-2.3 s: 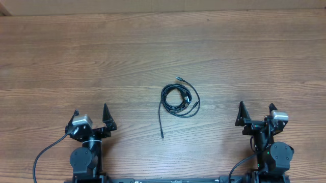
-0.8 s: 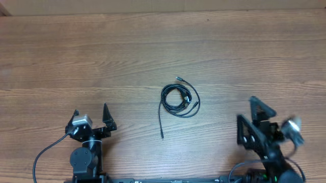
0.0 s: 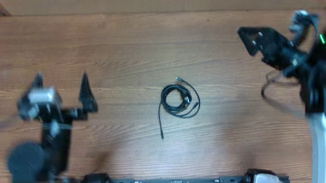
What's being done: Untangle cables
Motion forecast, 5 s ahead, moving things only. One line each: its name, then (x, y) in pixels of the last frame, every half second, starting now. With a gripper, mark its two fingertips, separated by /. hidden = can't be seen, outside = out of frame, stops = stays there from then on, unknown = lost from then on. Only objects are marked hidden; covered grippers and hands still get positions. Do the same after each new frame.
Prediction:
long coiled black cable bundle: (175, 102) (175, 102) (175, 102) (175, 102) (175, 102) (177, 103) (181, 100) (185, 99) stops
short black USB cable: (177, 103) (177, 103) (177, 103) (177, 103) (177, 103) (178, 104) (179, 104) (182, 104) stops
robot's left gripper: (43, 71)/(85, 70) (100, 27)/(127, 30) (127, 51)/(149, 49) (122, 50)/(150, 52) (116, 68)/(145, 73) (115, 69)/(145, 74) (120, 65)/(149, 70) (138, 85)/(162, 86) (163, 95)/(180, 91) (168, 98)/(182, 93) (167, 96)/(180, 93)
robot's right gripper: (238, 32)/(256, 41) (234, 43)/(256, 49) (211, 74)/(232, 76) (188, 106)/(211, 105) (195, 110)/(218, 116) (207, 117)/(207, 117) (211, 94)/(211, 94) (216, 83)/(216, 83) (218, 85)/(218, 85) stops

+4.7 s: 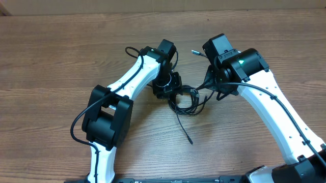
long coiled black cable bundle: (187, 100) (187, 100) (184, 94) (162, 72) (148, 60) (113, 61) (105, 67) (150, 69) (154, 73) (160, 74) (159, 72)
short black USB cable: (184, 105) (184, 105) (182, 98) (160, 77) (148, 64) (116, 64) (113, 67) (162, 68) (165, 69) (172, 69) (170, 68)
robot's left gripper: (170, 97)/(182, 93) (168, 98)/(178, 95) (174, 93)/(174, 93) (139, 50)/(140, 50) (118, 28)/(118, 28) (100, 24)/(100, 24) (111, 27)/(112, 27) (142, 31)/(142, 31) (160, 31)/(160, 31) (167, 31)/(167, 31) (163, 27)/(164, 27)
robot's right gripper: (218, 86)/(218, 86) (218, 86)/(218, 86) (219, 86)/(219, 86) (226, 85)/(226, 85) (263, 84)/(263, 84) (303, 99)/(303, 99) (243, 74)/(262, 83) (205, 80)/(211, 78) (169, 100)/(171, 86) (168, 85)/(187, 78) (171, 73)/(195, 68)

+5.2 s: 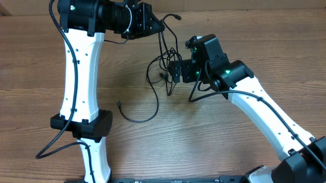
long coiled black cable bundle: (158, 71) (161, 69) (149, 63) (130, 65) (118, 72) (139, 72) (146, 72) (138, 69) (131, 65) (138, 81) (143, 91)
short black USB cable: (169, 68) (178, 64) (212, 55) (234, 67) (239, 87) (244, 85) (243, 83) stops
robot's left gripper: (165, 28)/(165, 28) (159, 30)/(159, 30) (111, 29)/(111, 29) (87, 30)/(87, 30) (103, 30)/(103, 30) (142, 36)/(142, 36) (145, 37)/(145, 37) (125, 29)/(125, 29) (118, 28)/(119, 28) stops
robot's right gripper: (171, 71)/(195, 67) (190, 75)/(190, 75) (274, 46)/(274, 46) outside outside outside (301, 56)/(322, 76) (226, 68)/(243, 87) (172, 87)/(195, 92) (177, 100)/(195, 86) (176, 105)/(191, 90)

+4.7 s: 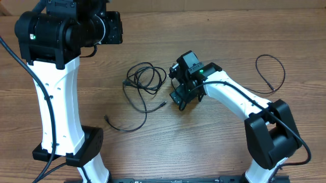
short black USB cable: (242, 82) (242, 82) (242, 82) (257, 75) (278, 70) (276, 77) (275, 77) (273, 71) stops
robot's left gripper: (118, 28)/(119, 28) (118, 28)/(119, 28) (102, 28)/(135, 28) (99, 28)/(133, 29) (113, 39)/(143, 41) (140, 40)/(168, 49) (142, 37)/(170, 45) (142, 36)/(170, 46) (141, 37)/(169, 48) stops
robot's right gripper: (176, 101)/(192, 86) (177, 102)/(187, 90) (185, 95)/(185, 95) (212, 63)/(212, 63) (306, 17)/(306, 17) (307, 49)/(307, 49) (288, 53)/(312, 60) (312, 37)/outside (264, 69)/(291, 74) (252, 80)/(276, 74) (253, 82)/(276, 78)

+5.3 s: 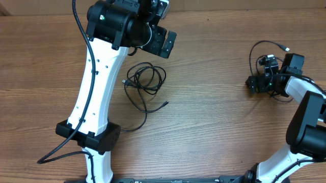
short black USB cable: (273, 71) (272, 72) (273, 69) (274, 65) (275, 65) (275, 65) (275, 65) (275, 65) (274, 65) (274, 64) (275, 62)
robot's left gripper: (144, 37)/(172, 47) (145, 38)/(173, 47) (146, 37)/(174, 46) (147, 33)/(175, 42) (149, 24)/(178, 32) (150, 21)/(179, 29) (149, 22)/(178, 30) (145, 22)/(174, 30) (144, 22)/(174, 30) (146, 27)/(174, 36) (150, 19)/(178, 27)
robot's right gripper: (248, 84)/(268, 78) (256, 81)/(256, 81) (265, 62)/(265, 62) (294, 40)/(294, 40) (292, 51)/(293, 51) (270, 43)/(291, 47) (244, 54)/(266, 50) (244, 67)/(267, 65) (242, 79)/(263, 78) (257, 75)/(257, 75) (293, 69)/(293, 69)

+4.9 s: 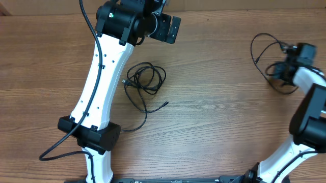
short black USB cable: (275, 62) (275, 62) (275, 62) (275, 62) (275, 62) (275, 62) (275, 61) (276, 60) (279, 57) stops
robot's left gripper: (149, 20)/(177, 29) (156, 18)/(184, 27) (156, 20)/(183, 30) (155, 23)/(181, 34) (154, 23)/(181, 34) (154, 23)/(181, 34) (154, 23)/(181, 34) (155, 19)/(182, 30) (155, 19)/(182, 30) (156, 17)/(183, 28) (156, 17)/(183, 27)
robot's right gripper: (286, 71)/(286, 71) (287, 63)/(294, 65) (256, 53)/(279, 58) (258, 49)/(273, 64) (254, 52)/(273, 60) (246, 59)/(268, 58) (254, 59)/(254, 59) (258, 55)/(258, 55) (293, 27)/(293, 27) (323, 34)/(323, 34) (294, 46)/(315, 53)

